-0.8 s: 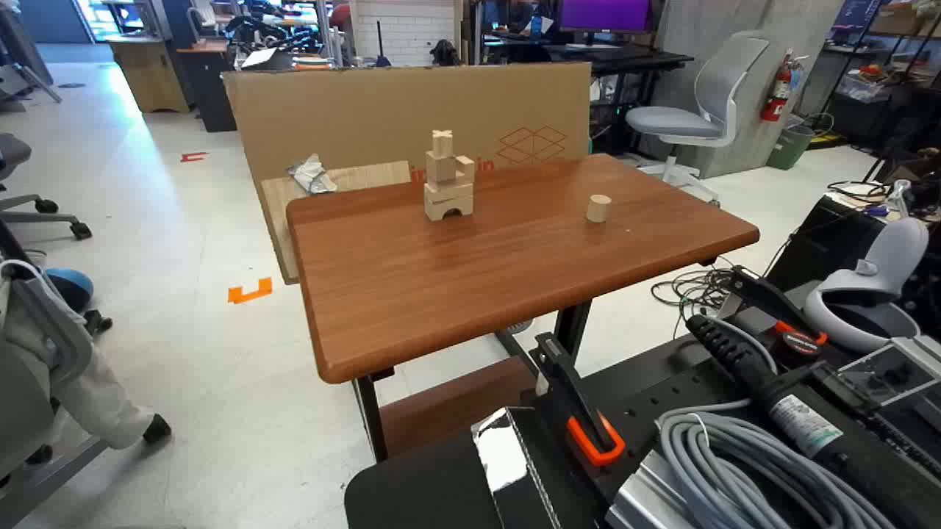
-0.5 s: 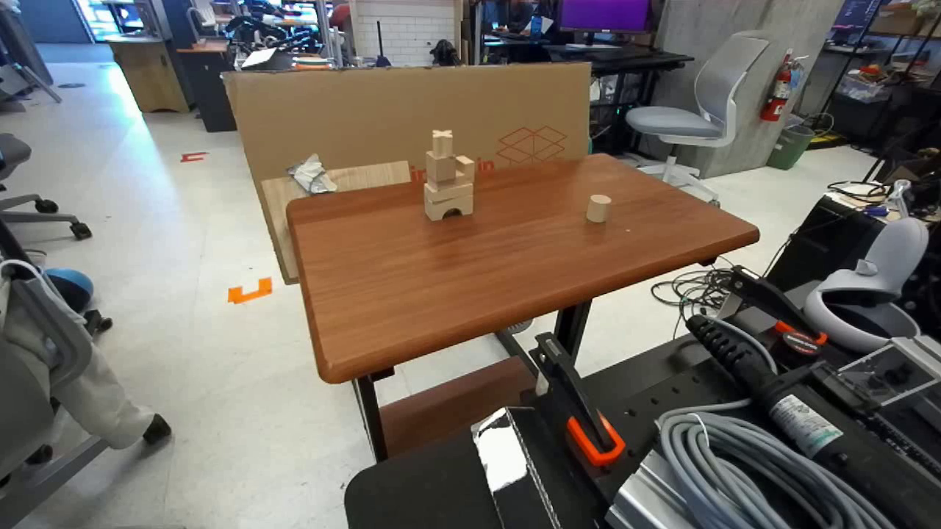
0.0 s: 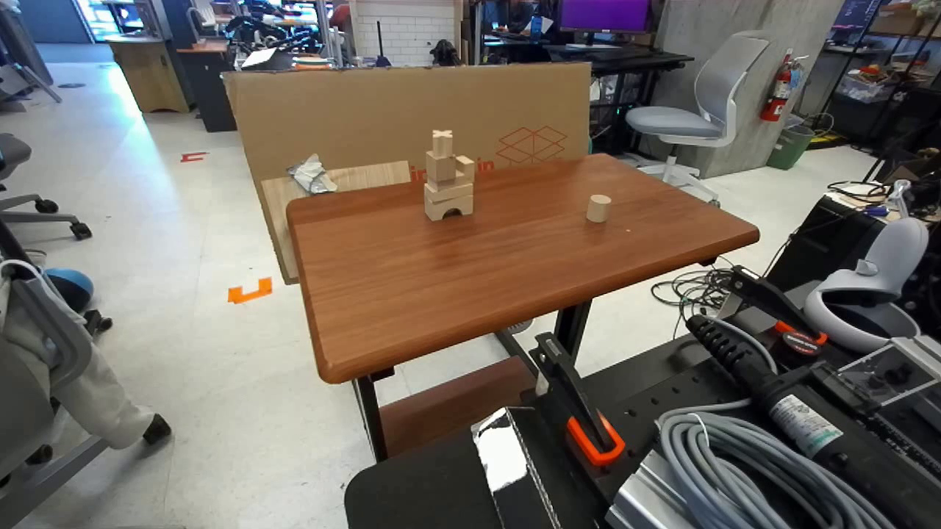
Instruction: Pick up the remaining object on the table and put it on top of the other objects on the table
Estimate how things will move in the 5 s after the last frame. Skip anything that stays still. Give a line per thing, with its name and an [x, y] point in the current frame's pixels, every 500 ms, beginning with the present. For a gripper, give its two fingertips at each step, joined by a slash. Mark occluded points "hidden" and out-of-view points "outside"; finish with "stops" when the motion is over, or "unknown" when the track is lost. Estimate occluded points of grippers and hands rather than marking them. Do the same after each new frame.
wooden cylinder block: [598, 209] [598, 209] [598, 209] [598, 209] [598, 209] [598, 209] [601, 207] [606, 205] [598, 170] [557, 108] [508, 89]
gripper: outside outside outside [740, 34]/[696, 35] [699, 107]/[660, 115] [662, 153]/[625, 165] [637, 192]/[601, 205] [617, 211]/[601, 219] [609, 182]/[596, 187] [564, 112]/[548, 114] [513, 101]/[495, 102]

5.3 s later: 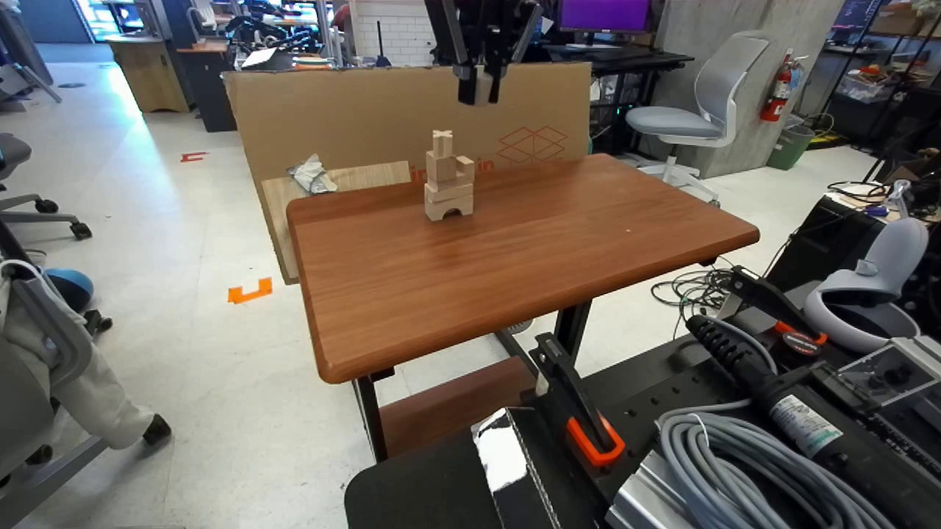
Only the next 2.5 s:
wooden cylinder block: [481, 90] [460, 92] [448, 103] [443, 116] stops
gripper: [488, 102]/[469, 103] [470, 104]/[448, 106] [459, 116]/[437, 118] [453, 131]/[431, 133] [462, 125]/[426, 129] [476, 88]/[411, 92]

